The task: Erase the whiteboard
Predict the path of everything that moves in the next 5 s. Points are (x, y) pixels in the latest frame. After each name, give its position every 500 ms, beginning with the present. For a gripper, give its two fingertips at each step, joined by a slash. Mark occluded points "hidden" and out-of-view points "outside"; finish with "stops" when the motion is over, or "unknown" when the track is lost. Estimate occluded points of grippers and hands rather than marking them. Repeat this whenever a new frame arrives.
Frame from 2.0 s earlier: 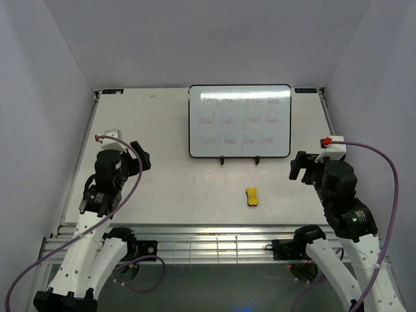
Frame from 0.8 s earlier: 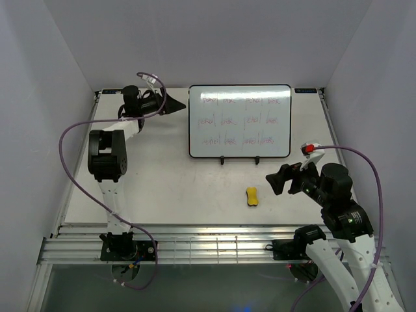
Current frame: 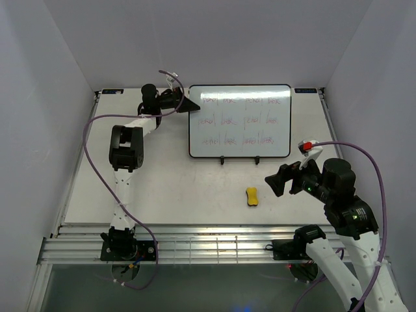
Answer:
black-framed whiteboard: (240, 121) (240, 121) (240, 121) (242, 116) (242, 108) (210, 104) (168, 105) (173, 138) (173, 153) (179, 161) (184, 168)
robot's left gripper: (200, 108)/(201, 108) (204, 110)/(204, 110) (204, 110)/(204, 110) (207, 106)/(207, 106) (205, 101)/(205, 101) (172, 95)/(172, 95) (135, 108)/(135, 108) (145, 129)/(145, 129) (149, 146)/(149, 146) (153, 153)/(153, 153) (157, 157)/(157, 157)
robot's right gripper: (266, 177)/(286, 168) (266, 178)/(285, 169) (266, 178)/(285, 169) (266, 179)/(285, 169) (267, 176)/(287, 167) (268, 165)/(288, 162) (251, 177)/(270, 176) (247, 193)/(263, 190) (245, 195)/(258, 192) (247, 196)/(255, 194) (247, 196)/(255, 194)

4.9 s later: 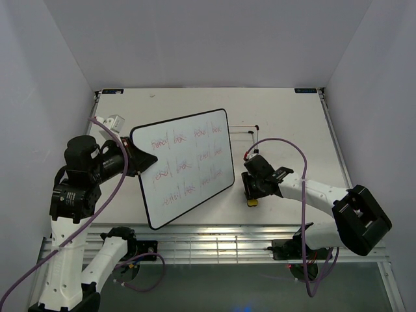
black-framed whiteboard: (183, 167) (187, 173) (204, 182) (214, 194) (217, 198) (219, 200) stops
yellow bone-shaped eraser: (252, 197) (255, 196) (254, 184) (208, 176) (185, 174) (206, 171) (193, 171) (202, 171) (247, 180) (213, 184) (248, 176)
robot's left gripper: (157, 156)/(157, 156) (160, 160)/(160, 160) (173, 167)/(173, 167) (181, 176)/(181, 176) (182, 180)/(182, 180) (181, 182)/(181, 182) stops
robot's right gripper: (247, 196)/(255, 194) (251, 195)/(258, 194) (250, 181)/(257, 180) (208, 175)/(214, 170) (178, 173)/(182, 167) (197, 170)/(202, 165) (199, 169)/(204, 165) (189, 171)/(194, 167) (248, 180)/(254, 180) (207, 183)/(212, 180) (245, 175)/(251, 175)

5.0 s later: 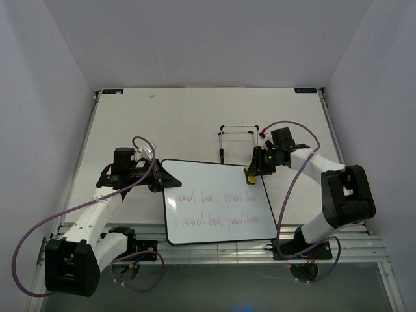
black-framed whiteboard: (218, 203) (217, 202) (217, 203) (218, 203) (217, 203) (217, 204) (216, 204) (214, 200) (211, 196) stops
yellow bone-shaped eraser: (250, 175) (253, 174) (237, 175) (239, 176) (258, 179) (252, 185) (246, 191) (252, 193) (233, 197) (214, 195) (233, 189)
robot's left gripper: (180, 184)/(180, 184) (180, 183)/(180, 183) (180, 184)/(180, 184) (179, 185)/(179, 184) (179, 184)/(179, 183) (178, 184)/(178, 184) (177, 184)/(178, 184) (176, 181)/(176, 181) (173, 177)/(174, 177) stops
robot's right gripper: (247, 174)/(252, 175) (250, 172)/(255, 172) (209, 175)/(214, 172) (242, 176)/(247, 176) (255, 177)/(260, 178) (207, 184)/(212, 181) (234, 190)/(239, 190) (256, 192)/(262, 193) (232, 195)/(237, 194) (208, 194)/(213, 192) (239, 188)/(244, 187)

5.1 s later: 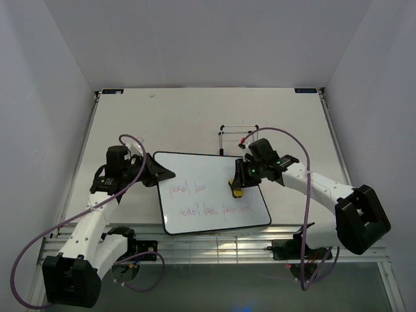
yellow bone-shaped eraser: (236, 189) (213, 185) (202, 180) (171, 195) (187, 185) (177, 191) (214, 199) (193, 212) (182, 214) (204, 201) (190, 213)
robot's right gripper: (231, 187)/(237, 186) (175, 193)/(180, 189) (215, 176)/(221, 175) (166, 195)/(171, 190) (184, 184)/(189, 181) (171, 191)/(176, 187) (207, 200)/(213, 197) (189, 212)/(194, 207) (180, 213)/(184, 208) (200, 200)/(205, 197) (174, 221)/(178, 215)

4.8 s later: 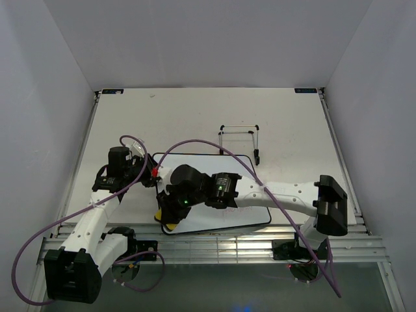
yellow bone-shaped eraser: (166, 220) (226, 201) (244, 200) (241, 204) (244, 205) (254, 202) (236, 206) (209, 212) (205, 216) (231, 211) (207, 209)
robot's right gripper: (162, 220)/(166, 214) (222, 200)/(228, 198) (241, 198)/(246, 197) (211, 218)/(215, 215) (241, 203)/(246, 204) (252, 199)/(257, 201) (251, 199)/(257, 200) (208, 210)/(214, 208) (193, 214)/(198, 211) (235, 207)/(241, 207) (210, 206)/(216, 204)

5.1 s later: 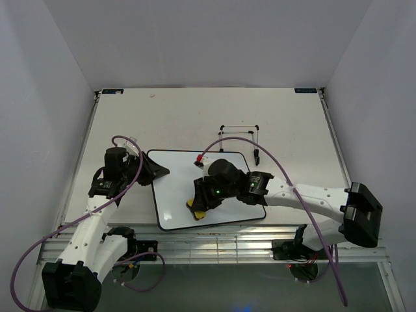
black-framed whiteboard: (204, 189) (205, 189) (205, 189) (203, 187) (203, 186) (201, 176) (212, 145) (237, 122) (245, 114) (243, 117) (236, 119)
yellow bone-shaped eraser: (196, 209) (236, 197) (268, 180) (291, 177) (288, 178) stops
robot's left gripper: (165, 173)/(168, 171) (165, 172)/(168, 170) (165, 171)/(168, 169) (164, 170)/(167, 168) (165, 169)/(168, 168) (168, 155)/(168, 155) (179, 127)/(179, 127) (208, 104)/(208, 104) (212, 97)/(212, 97) (208, 100)/(208, 100) (200, 105)/(200, 105)
robot's right gripper: (192, 208)/(198, 205) (233, 195)/(238, 195) (266, 178)/(272, 179) (288, 174)/(295, 177) (285, 174)/(298, 178) (282, 156)/(296, 161) (279, 151)/(295, 156) (280, 147)/(299, 150) (279, 148)/(298, 150) (278, 149)/(297, 151) (275, 150)/(294, 152)

